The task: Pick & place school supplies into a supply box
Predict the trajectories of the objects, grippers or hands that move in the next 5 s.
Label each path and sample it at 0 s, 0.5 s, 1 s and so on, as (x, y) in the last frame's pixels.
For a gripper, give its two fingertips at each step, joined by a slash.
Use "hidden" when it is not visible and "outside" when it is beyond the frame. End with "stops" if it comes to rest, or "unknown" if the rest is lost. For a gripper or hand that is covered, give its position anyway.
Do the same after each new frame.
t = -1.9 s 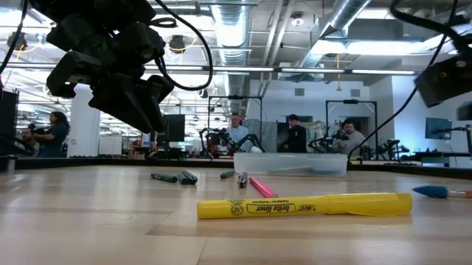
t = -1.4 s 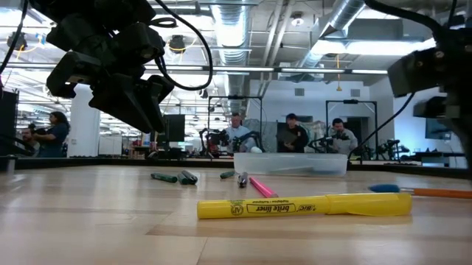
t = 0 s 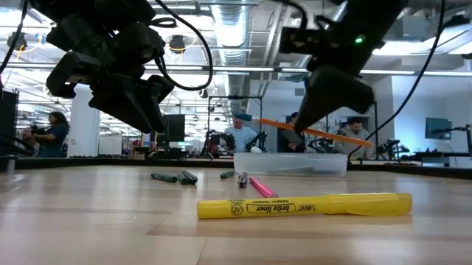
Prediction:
orange pencil with blue eraser: (304, 130) (300, 132) (294, 135) (299, 146) (302, 161) (302, 170) stops
dark green marker: (164, 177) (164, 177) (164, 177) (164, 177) (164, 177) (164, 177) (164, 177) (165, 177) (156, 177) (151, 177) (147, 177)
robot's left gripper: (162, 130)/(151, 131) (161, 131)/(150, 131) (159, 133)/(147, 134) (159, 133)/(147, 134) (159, 133)/(147, 134) (168, 126)/(157, 126) (170, 166)/(157, 170) (169, 181)/(161, 184) (152, 190)/(150, 190) (139, 191)/(136, 191) (137, 190)/(134, 190)
robot's right gripper: (297, 128)/(297, 128) (289, 130)/(289, 130) (282, 132)/(282, 132) (281, 133)/(283, 132) (280, 133)/(283, 130) (312, 121)/(313, 117) (334, 105)/(333, 99) (425, 37)/(419, 33) (418, 9)/(413, 7) (406, 25)/(402, 23) (406, 25)/(402, 23)

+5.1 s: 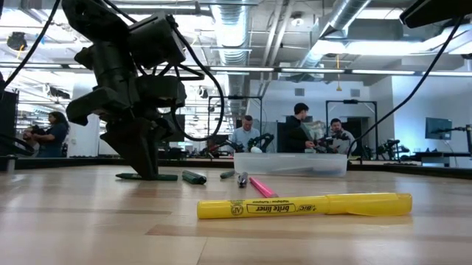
dark green marker: (147, 177) (147, 177) (147, 177) (147, 177) (148, 177) (150, 168) (175, 137) (232, 92) (246, 113) (260, 134) (274, 155)
robot's left gripper: (138, 190)/(134, 190) (139, 190)/(138, 190) (141, 189)/(138, 190) (141, 189)/(139, 190) (141, 188)/(139, 188) (147, 181)/(144, 181) (185, 138)/(183, 139) (238, 88)/(238, 89) (254, 91)/(254, 92) (287, 125)/(287, 126) (286, 140)/(287, 142)
robot's right gripper: (406, 25)/(402, 22) (406, 25)/(402, 22) (406, 25)/(402, 22) (406, 25)/(402, 22) (406, 25)/(402, 22) (406, 25)/(402, 22) (404, 25)/(400, 23) (382, 36)/(380, 33) (381, 37)/(379, 34) (382, 39)/(380, 36) (387, 55)/(384, 51)

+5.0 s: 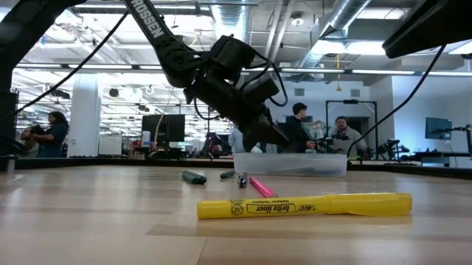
dark green marker: (274, 155) (280, 163) (284, 170) stops
yellow highlighter: (305, 206) (305, 206) (305, 206) (305, 206) (305, 206) (305, 206) (305, 206) (305, 206) (305, 206) (309, 207) (315, 206)
robot's left gripper: (286, 140)/(287, 142) (277, 143)/(278, 146) (236, 144)/(234, 146) (188, 165)/(184, 166) (171, 180)/(167, 181) (148, 190)/(144, 192) (126, 172)/(122, 173) (128, 172)/(124, 173) (131, 170)/(127, 172) (135, 168)/(131, 170) (135, 168)/(131, 170)
robot's right gripper: (387, 55)/(384, 51) (387, 55)/(384, 51) (386, 55)/(383, 51) (368, 63)/(368, 59) (368, 63)/(367, 60) (328, 77)/(321, 76) (303, 104)/(292, 109) (316, 144)/(301, 145) (309, 144)/(293, 146) (319, 209)/(301, 204) (330, 223)/(317, 218)

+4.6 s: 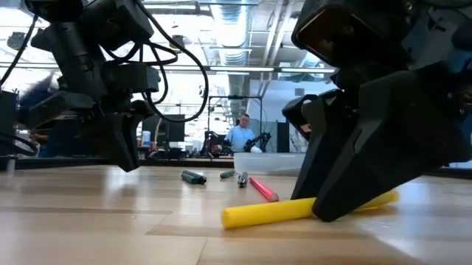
yellow highlighter: (310, 208) (316, 205) (322, 202) (326, 201) (327, 199) (332, 199) stops
robot's right gripper: (316, 208)/(299, 203) (336, 229)/(324, 224) (333, 229)/(330, 228) (333, 229)/(330, 227) (332, 220)/(329, 219) (337, 211)/(333, 210) stops

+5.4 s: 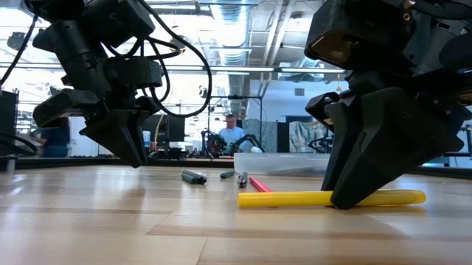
yellow highlighter: (332, 199) (332, 199) (332, 199) (334, 198) (322, 170) (282, 105) (276, 120) (296, 131) (301, 158) (302, 169) (302, 169)
robot's left gripper: (143, 164)/(139, 166) (144, 164)/(140, 165) (144, 164)/(140, 165) (144, 164)/(140, 165) (146, 162)/(142, 164) (146, 162)/(143, 164) (151, 159)/(147, 161) (151, 159)/(147, 161) (151, 159)/(147, 161) (151, 159)/(147, 161) (174, 141)/(170, 143)
robot's right gripper: (335, 210)/(331, 208) (336, 211)/(331, 208) (334, 209)/(328, 206) (334, 209)/(327, 206) (319, 163)/(315, 161) (280, 107)/(279, 105) (275, 121)/(275, 119) (292, 134)/(293, 132) (295, 134)/(297, 131) (293, 132)/(295, 126) (296, 107)/(296, 99)

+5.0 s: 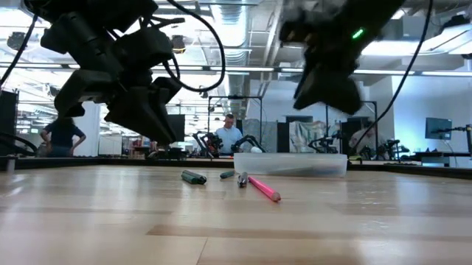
black pen: (195, 177) (195, 177) (195, 177) (195, 177) (212, 176) (214, 174) (213, 174) (213, 174) (214, 174) (212, 173) (206, 171)
silver and black pen: (243, 180) (243, 180) (243, 180) (243, 180) (254, 180) (262, 180) stops
robot's left gripper: (174, 141)/(170, 143) (189, 139)/(185, 142) (186, 147)/(182, 149) (190, 157)/(185, 160) (201, 176)/(196, 178) (176, 186)/(172, 187) (179, 185)/(174, 186) (178, 185)/(175, 186) (178, 185)/(175, 186) (181, 180)/(179, 181) (184, 172)/(181, 172)
robot's right gripper: (296, 107)/(296, 99) (358, 50)/(351, 44) (360, 42)/(352, 37) (353, 44)/(346, 39) (357, 47)/(348, 42) (362, 50)/(352, 46) (361, 52)/(351, 48) stops

